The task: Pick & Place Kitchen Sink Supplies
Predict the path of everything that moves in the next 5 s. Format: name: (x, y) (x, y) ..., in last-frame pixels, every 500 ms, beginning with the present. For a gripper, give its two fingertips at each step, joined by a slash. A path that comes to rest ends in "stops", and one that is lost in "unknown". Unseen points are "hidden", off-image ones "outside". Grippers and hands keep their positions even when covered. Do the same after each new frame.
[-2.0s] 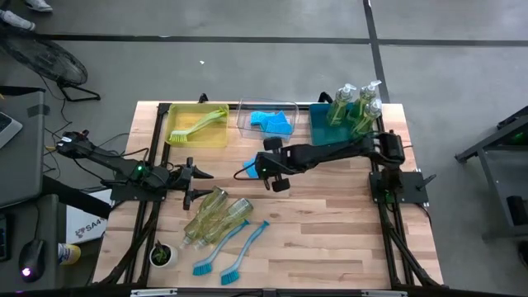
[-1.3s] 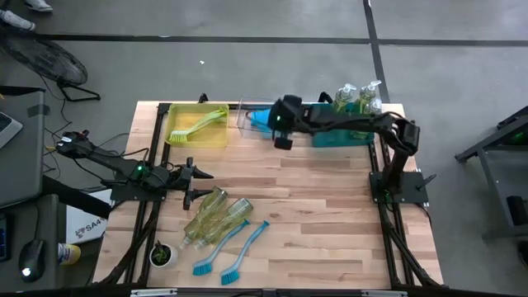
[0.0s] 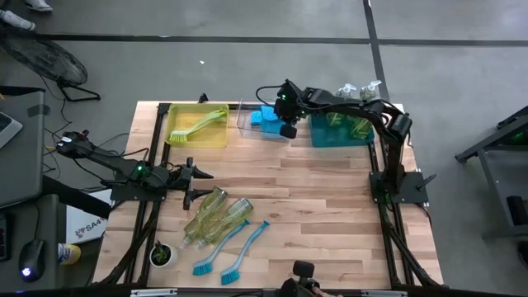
robot's right gripper: (283, 118)/(283, 118) (285, 118)/(285, 118) (285, 119)/(286, 115) (286, 118)/(288, 111) (282, 125)/(283, 118) (277, 149)/(277, 142) (288, 163)/(288, 155) (309, 170)/(309, 162) (319, 172)/(320, 164) stops

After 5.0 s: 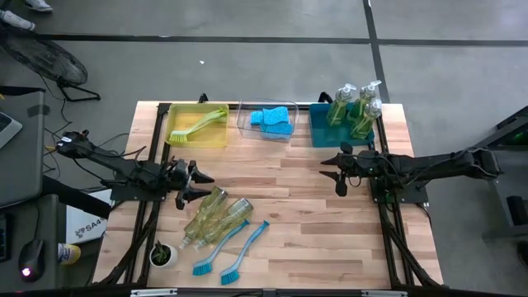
robot's left gripper: (214, 182)/(212, 193) (217, 174)/(215, 187) (227, 181)/(229, 193) (227, 209)/(230, 220) (213, 234)/(218, 244) (200, 215)/(209, 224) (197, 214)/(206, 223) (200, 209)/(209, 219) (199, 207)/(208, 217) (196, 211)/(205, 220) (192, 210)/(202, 219)

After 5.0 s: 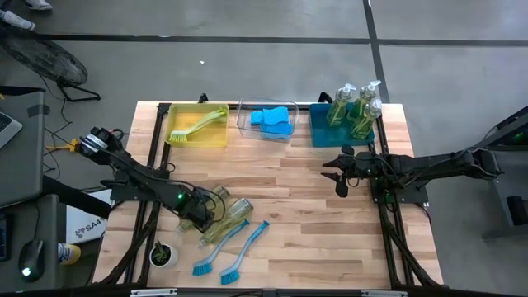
yellow-green soap pump bottle: (204, 209) (201, 207) (204, 202) (216, 191) (243, 172) (244, 171) (251, 169) (257, 170) (250, 166) (241, 155) (236, 160)
robot's left gripper: (192, 210)/(202, 219) (189, 212)/(197, 220) (187, 212)/(193, 220) (206, 191)/(211, 200) (234, 174)/(239, 183) (234, 174)/(239, 184) (243, 167)/(247, 177) (256, 168)/(259, 179) (256, 166)/(260, 176) (256, 154)/(257, 166) (257, 156)/(256, 170)
robot's right gripper: (321, 173)/(322, 166) (321, 173)/(322, 166) (320, 172)/(321, 165) (318, 171)/(319, 164) (318, 176)/(318, 168) (311, 183)/(311, 175) (303, 188)/(302, 180) (302, 193)/(303, 186) (301, 194)/(303, 186) (294, 197)/(296, 189) (274, 192)/(276, 183)

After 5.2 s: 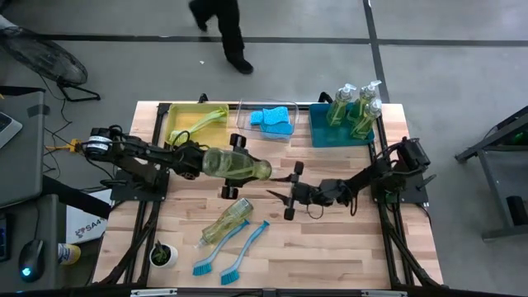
robot's right gripper: (267, 190)/(269, 181) (270, 182)/(276, 165) (271, 172)/(277, 154) (269, 182)/(272, 162) (265, 181)/(265, 160) (265, 187)/(263, 166) (258, 187)/(258, 162) (258, 186)/(260, 164) (262, 186)/(265, 164) stops

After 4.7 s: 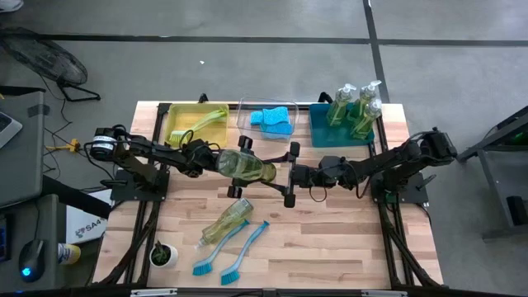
yellow-green soap pump bottle: (245, 166) (245, 166) (245, 166) (245, 163) (247, 162) (253, 156) (264, 142) (286, 131) (291, 122) stops
robot's left gripper: (268, 160)/(266, 174) (268, 160)/(266, 174) (268, 159)/(266, 174) (268, 156)/(266, 173) (269, 156)/(267, 174) (270, 153)/(269, 170) (272, 150)/(272, 167) (273, 150)/(273, 165) (274, 157)/(274, 164) stops
robot's right gripper: (262, 184)/(263, 165) (262, 183)/(264, 165) (262, 183)/(264, 165) (262, 180)/(265, 163) (263, 174)/(267, 158) (274, 166)/(279, 150) (283, 153)/(289, 140) (295, 140)/(295, 140) (297, 144)/(297, 144) (298, 146)/(298, 145) (299, 155)/(303, 147)

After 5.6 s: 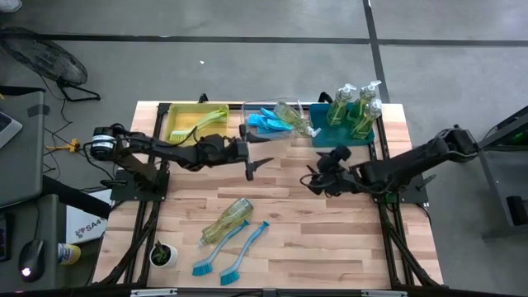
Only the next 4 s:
robot's left gripper: (271, 140)/(274, 157) (268, 129)/(270, 144) (266, 127)/(269, 141) (264, 127)/(268, 141) (260, 130)/(264, 143) stops
robot's right gripper: (307, 165)/(316, 153) (313, 159)/(322, 149) (305, 148)/(313, 135) (300, 134)/(311, 117) (295, 128)/(303, 109) (295, 130)/(304, 112) (295, 131)/(305, 115) (300, 135)/(309, 120) (299, 136)/(308, 122)

